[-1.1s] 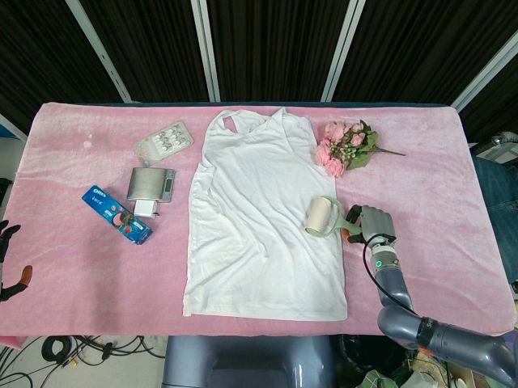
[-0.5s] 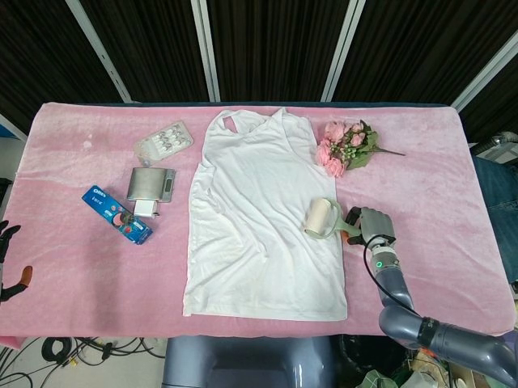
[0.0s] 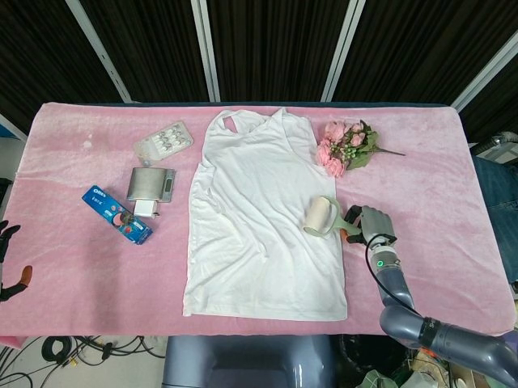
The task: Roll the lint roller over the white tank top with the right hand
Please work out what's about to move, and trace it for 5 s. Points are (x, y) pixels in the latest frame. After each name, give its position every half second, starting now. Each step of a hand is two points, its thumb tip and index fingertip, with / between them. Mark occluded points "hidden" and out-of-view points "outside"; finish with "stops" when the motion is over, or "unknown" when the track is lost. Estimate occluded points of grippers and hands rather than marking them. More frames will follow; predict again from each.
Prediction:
green lint roller: (336, 222) (334, 219) (328, 214) (319, 213) (307, 216) (291, 216) (278, 217) (295, 222) (316, 226) (313, 227) (285, 227)
right robot hand: (342, 230)/(347, 221) (342, 226)/(347, 218) (336, 221)/(340, 212) (326, 218)/(329, 209) (312, 221)/(315, 212) (295, 221)/(298, 211) (284, 222)/(286, 212) (305, 227)/(307, 217) (327, 231)/(330, 221) (322, 232)/(324, 222) (292, 231)/(293, 221)

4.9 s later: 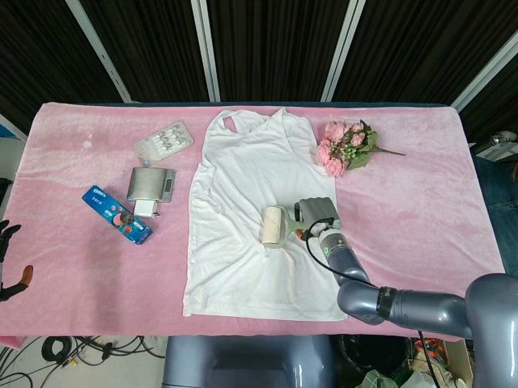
green lint roller: (291, 226) (270, 227) (275, 227) (299, 227) (325, 226) (337, 214) (366, 206) (371, 209) (371, 214) stops
right robot hand: (299, 230)/(299, 221) (278, 231)/(279, 220) (284, 231)/(286, 220) (309, 231)/(310, 221) (335, 230)/(337, 220) (349, 220)/(351, 210) (377, 212)/(381, 203) (381, 215)/(384, 206) (382, 219)/(384, 205) (393, 223)/(397, 191) (412, 238)/(421, 194)

